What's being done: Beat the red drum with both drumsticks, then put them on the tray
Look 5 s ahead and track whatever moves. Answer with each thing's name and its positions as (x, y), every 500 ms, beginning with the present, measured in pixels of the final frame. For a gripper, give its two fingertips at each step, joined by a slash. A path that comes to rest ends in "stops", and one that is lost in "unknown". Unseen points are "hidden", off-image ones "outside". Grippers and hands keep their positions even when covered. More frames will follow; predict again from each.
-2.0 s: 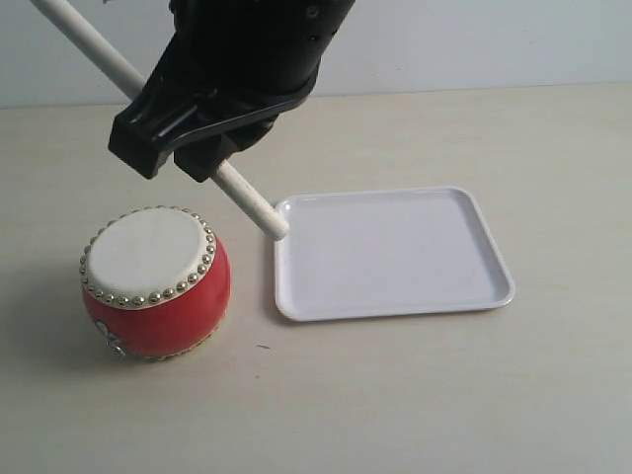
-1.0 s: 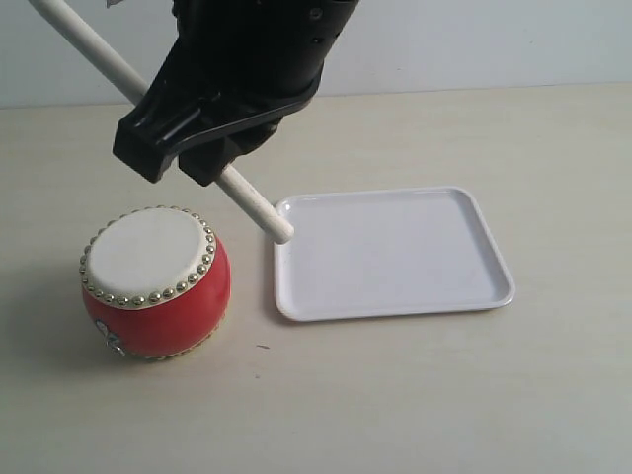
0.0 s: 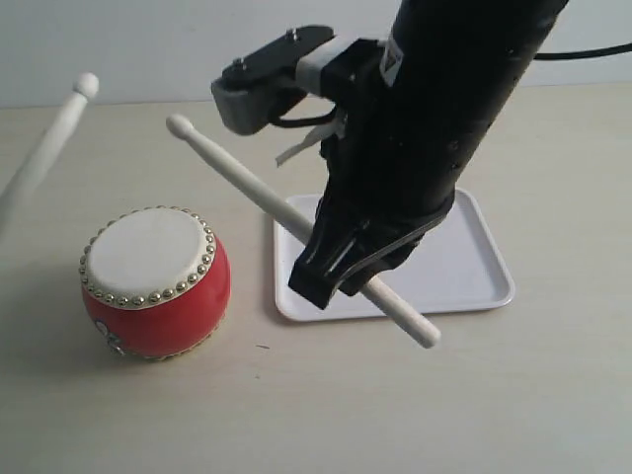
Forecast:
cream wooden drumstick: (303, 231) (278, 256) (272, 266) (273, 256) (277, 298) (266, 233) (257, 217) (279, 349) (280, 158) (419, 204) (410, 169)
whitish wooden drumstick: (20, 188) (12, 216) (11, 237) (27, 293) (19, 212) (28, 247) (26, 279) hidden (71, 339) hidden hidden
robot's left gripper: outside outside outside outside outside outside outside/(13, 420) outside (9, 418)/(23, 431) outside outside
robot's right gripper: (338, 284)/(351, 266) (323, 326)/(336, 310) (303, 365)/(315, 351) (300, 303)/(314, 287) (299, 323)/(312, 307) (294, 266)/(308, 251) (295, 237)/(310, 221) (306, 402)/(318, 388) (316, 248)/(330, 231) (430, 252)/(442, 244) (445, 208)/(448, 195)

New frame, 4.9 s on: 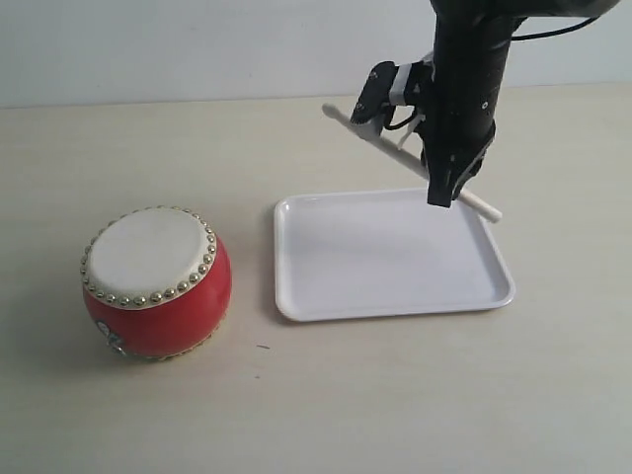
cream wooden drumstick: (412, 163) (405, 195) (395, 212) (394, 223) (390, 246) stops
whitish wooden drumstick: hidden hidden hidden hidden hidden (64, 270) (142, 305) (171, 307) (189, 290) (272, 241) (355, 192)
robot's left gripper: outside outside outside outside outside (98, 374)/(113, 379) (182, 395)/(195, 398) (211, 391)/(223, 394) (215, 388)/(226, 391) (213, 374)/(245, 388) (207, 398)/(216, 407)
robot's right gripper: (447, 199)/(451, 186) (440, 228)/(442, 216) (431, 246)/(433, 235) (433, 255)/(435, 243) (429, 258)/(431, 241) (323, 215)/(341, 211) (184, 247)/(209, 241) (141, 294)/(171, 270) (134, 296)/(157, 278) (137, 287)/(149, 278) (300, 138)/(311, 130)

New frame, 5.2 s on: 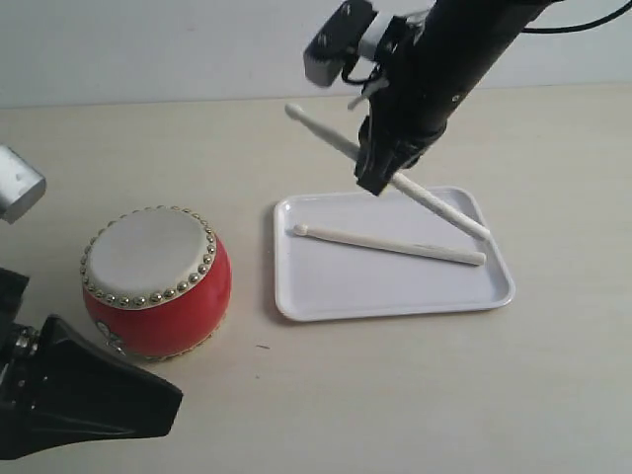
whitish wooden drumstick: (388, 173) (400, 241) (396, 252) (391, 256) (396, 261) stops
robot's left gripper: (185, 413)/(186, 414) (74, 427)/(74, 428) (51, 427)/(51, 428) (52, 414)/(52, 414) (40, 412)/(40, 412) outside outside outside outside outside outside
robot's right gripper: (360, 178)/(367, 166) (382, 260)/(384, 246) (370, 264)/(371, 251) (371, 270)/(373, 253) (388, 241)/(389, 237) (399, 163)/(399, 163) (538, 163)/(539, 163) (569, 149)/(569, 149) (568, 144)/(568, 143) stops

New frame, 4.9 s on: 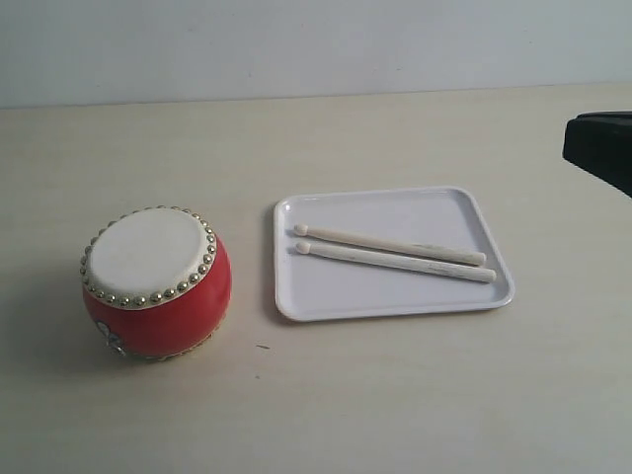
robot's right gripper: (568, 140)/(569, 140) (568, 140)/(569, 140) (568, 140)/(569, 140) (568, 140)/(569, 140) (568, 140)/(569, 140) (568, 140)/(569, 140) outside outside outside outside outside

